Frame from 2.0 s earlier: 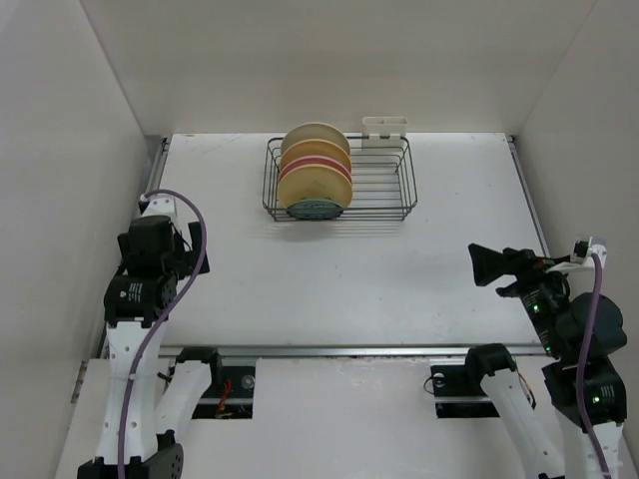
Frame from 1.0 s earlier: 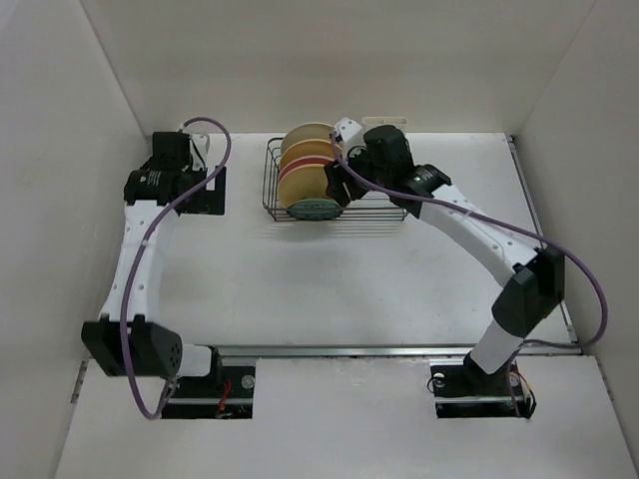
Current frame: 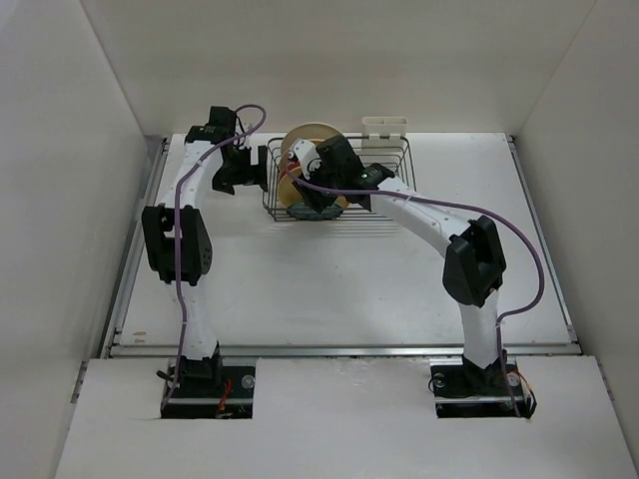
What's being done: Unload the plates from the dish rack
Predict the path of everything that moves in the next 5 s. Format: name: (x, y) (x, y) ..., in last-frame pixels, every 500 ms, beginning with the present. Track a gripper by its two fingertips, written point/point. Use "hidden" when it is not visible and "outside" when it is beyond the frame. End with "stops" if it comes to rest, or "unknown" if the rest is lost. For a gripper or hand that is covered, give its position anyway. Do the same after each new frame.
small blue-green patterned plate: (315, 209) (313, 202) (313, 192) (303, 228) (292, 264) (288, 273) stops
large yellow plate: (315, 190) (313, 190) (313, 190) (311, 190) (310, 190) (310, 190) (310, 191) (311, 191) (315, 183) (316, 157) (363, 230)
robot's left gripper: (235, 192)/(267, 189) (247, 200)/(277, 198) (247, 202)/(276, 200) (242, 193)/(273, 192) (227, 189)/(259, 190) (229, 192)/(261, 194) (250, 200)/(261, 200) (260, 201)/(262, 201) (262, 203)/(264, 203) (262, 204)/(264, 204) (256, 205)/(264, 204)
robot's right gripper: (306, 203)/(315, 192) (318, 187)/(320, 184) (332, 178)/(333, 177) (329, 179)/(329, 179) (311, 259)/(311, 259) (303, 256)/(310, 250) (325, 170)/(337, 165) (330, 179)/(339, 175) (345, 175)/(345, 174) (356, 148)/(357, 148) (401, 238)/(402, 238)

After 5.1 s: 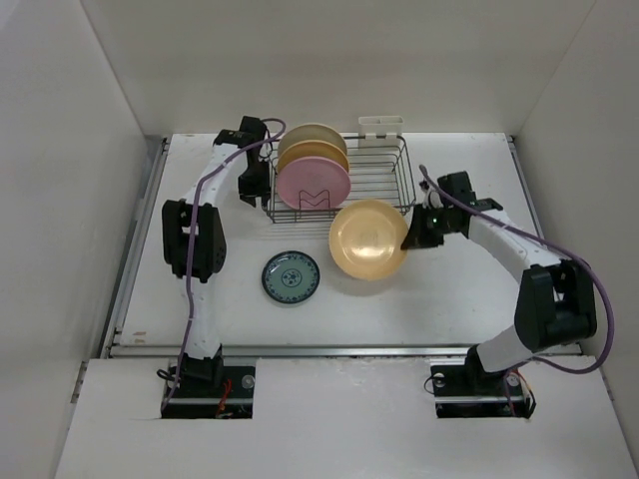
large yellow plate: (368, 239) (368, 271) (368, 271) (368, 271) (368, 271) (368, 271) (368, 271) (368, 271) (368, 271) (368, 271) hidden
large pink plate: (313, 184) (313, 184) (314, 182) (315, 175) (316, 171) (320, 172) (319, 151) (335, 167) (366, 263) (364, 274) (365, 273)
robot's left gripper: (256, 205)/(264, 204) (244, 190)/(268, 193) (265, 156)/(288, 165) (282, 169)/(285, 170) (281, 167)/(284, 168) (286, 162)/(289, 164) (278, 136)/(282, 138) (296, 156)/(299, 158) (334, 247)/(336, 249) (334, 241)/(349, 260) (262, 171)/(294, 182)
robot's right gripper: (402, 247)/(402, 247) (395, 280)/(404, 283) (397, 236)/(425, 244) (412, 194)/(442, 204) (408, 186)/(436, 195) (404, 185)/(416, 190) (406, 193)/(409, 194) (403, 195)/(409, 198) (397, 184)/(420, 193) (406, 182)/(429, 191) (378, 158)/(402, 157)

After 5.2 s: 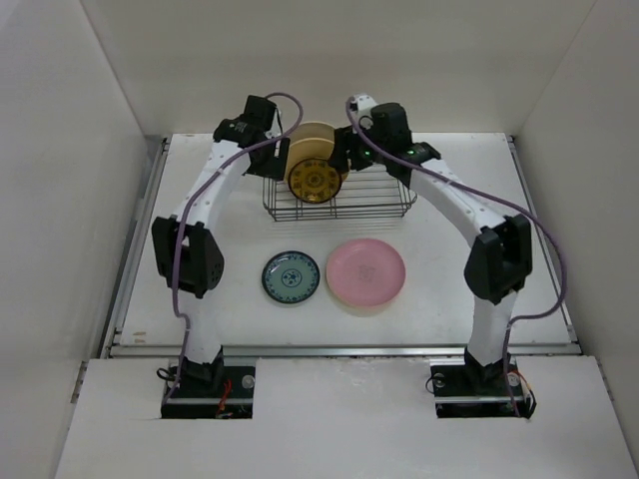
small brown-rimmed yellow patterned plate: (316, 181) (313, 180) (307, 170) (305, 163) (308, 164) (303, 202) (295, 261) (295, 281) stops
large yellow plate: (313, 166) (313, 165) (312, 164) (313, 165) (315, 168) (315, 168) (316, 169) (316, 169) (316, 167) (316, 162) (318, 150)
robot's left gripper: (246, 173)/(275, 178) (255, 195)/(266, 197) (261, 195)/(267, 196) (264, 197)/(269, 197) stops
robot's right gripper: (331, 161)/(348, 155) (321, 165)/(339, 159) (322, 166)/(328, 164) (332, 158)/(332, 158) (333, 161)/(333, 161) (328, 175)/(328, 175) (315, 260)/(317, 258) (311, 230)/(325, 220) (331, 155)/(345, 150) (339, 149)/(341, 148) (354, 145)/(354, 145)

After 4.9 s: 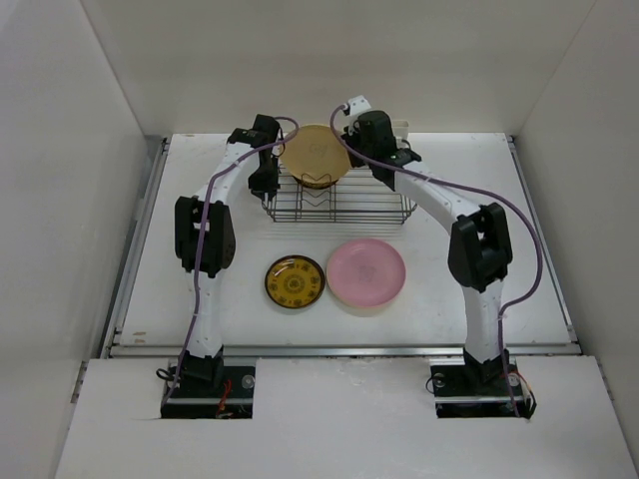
large yellow plate: (316, 154) (332, 131) (353, 243) (364, 271) stops
small brown-rimmed yellow patterned plate: (316, 167) (316, 167) (316, 167) (316, 167) (316, 167) (316, 166) (315, 163) (314, 161) (313, 148) (304, 213) (297, 270)
robot's right gripper: (350, 150)/(350, 150) (375, 129)/(375, 129) (388, 243)/(388, 243) (389, 261)/(409, 257) (381, 212)/(400, 208) (331, 150)/(345, 145) (325, 150)/(340, 145) (330, 163)/(330, 163) (330, 143)/(332, 142) (327, 212)/(328, 211) (309, 272)/(319, 257)

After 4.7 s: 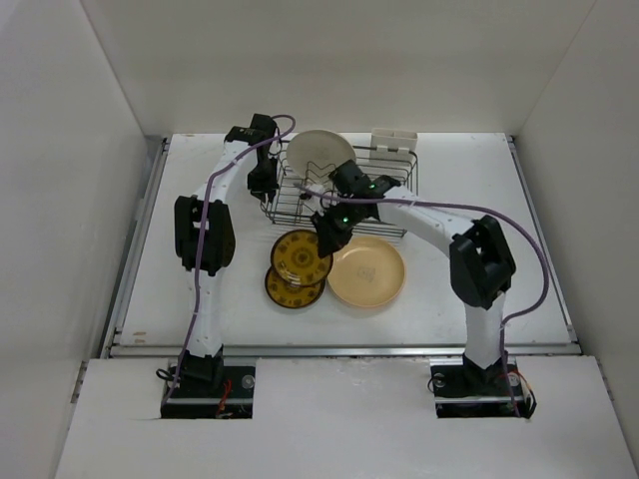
small brown-rimmed yellow patterned plate: (302, 257) (294, 280) stops
large cream plate: (321, 157) (321, 157) (321, 157) (319, 154) (331, 100) (374, 163) (379, 245) (372, 266) stops
robot's right gripper: (320, 255)/(320, 254) (307, 256)/(322, 237) (328, 134)/(356, 122) (340, 149)/(343, 148) (355, 99)/(360, 97) (407, 159)/(411, 159) (398, 260)/(402, 261) (397, 272)/(414, 274) (394, 263)/(417, 265) (404, 201)/(429, 207) (410, 182)/(417, 184)

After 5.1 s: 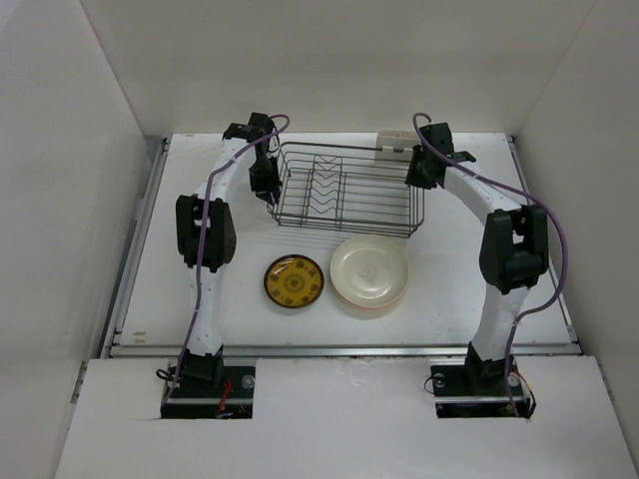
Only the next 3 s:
wire dish rack: (347, 187) (347, 187) (345, 182) (341, 172) stops
robot's left gripper: (273, 203)/(277, 202) (273, 203)/(277, 202) (271, 198)/(275, 198) (257, 184)/(278, 184) (195, 124)/(237, 121) (99, 199)/(146, 198) (110, 233)/(160, 231)
robot's right gripper: (409, 182)/(415, 183) (421, 162)/(434, 164) (414, 180)/(414, 180) (395, 146)/(420, 153) (440, 83)/(475, 94) (531, 145)/(568, 174) (561, 179)/(598, 212)

